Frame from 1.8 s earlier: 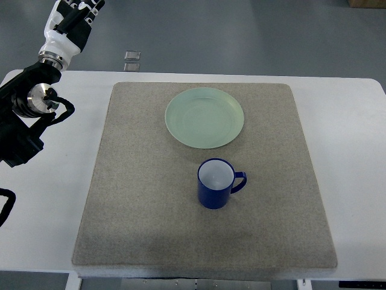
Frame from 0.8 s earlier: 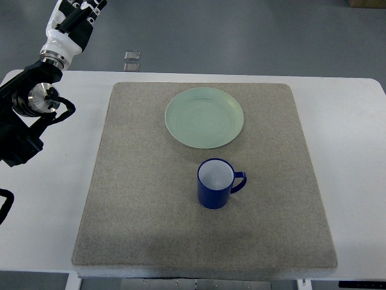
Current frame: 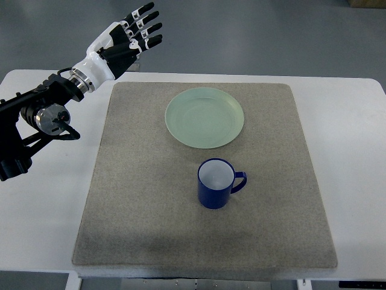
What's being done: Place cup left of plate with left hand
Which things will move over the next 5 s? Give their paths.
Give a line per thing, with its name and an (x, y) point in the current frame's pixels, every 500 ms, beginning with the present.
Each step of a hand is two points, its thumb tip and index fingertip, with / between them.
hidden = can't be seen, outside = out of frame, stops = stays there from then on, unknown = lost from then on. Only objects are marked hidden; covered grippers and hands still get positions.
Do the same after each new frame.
blue mug with white interior: (218, 183) (218, 183) (218, 183) (218, 183) (218, 183) (218, 183) (218, 183) (219, 183) (221, 181) (221, 175) (216, 149)
black and white robot hand: (136, 50)/(153, 4) (170, 104)/(181, 61) (170, 148)/(189, 105) (175, 179)/(200, 136) (192, 190)/(218, 146) (204, 195)/(230, 150) (214, 200)/(240, 155) (218, 204)/(244, 158) (221, 201)/(243, 161) (224, 191)/(239, 158) (222, 164)/(230, 129)

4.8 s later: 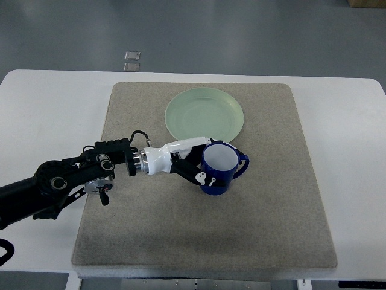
blue mug with white interior: (221, 168) (211, 126) (172, 92) (152, 90) (131, 89) (128, 94) (128, 102) (126, 102) stops
black and white robot hand: (225, 184)/(238, 150) (218, 141)/(222, 105) (185, 101)/(174, 69) (165, 98)/(153, 67) (145, 95)/(131, 66) (143, 98)/(130, 67) (144, 103)/(133, 69) (145, 104)/(130, 65) (144, 97)/(128, 57) (134, 81)/(116, 39) (113, 47)/(88, 11)

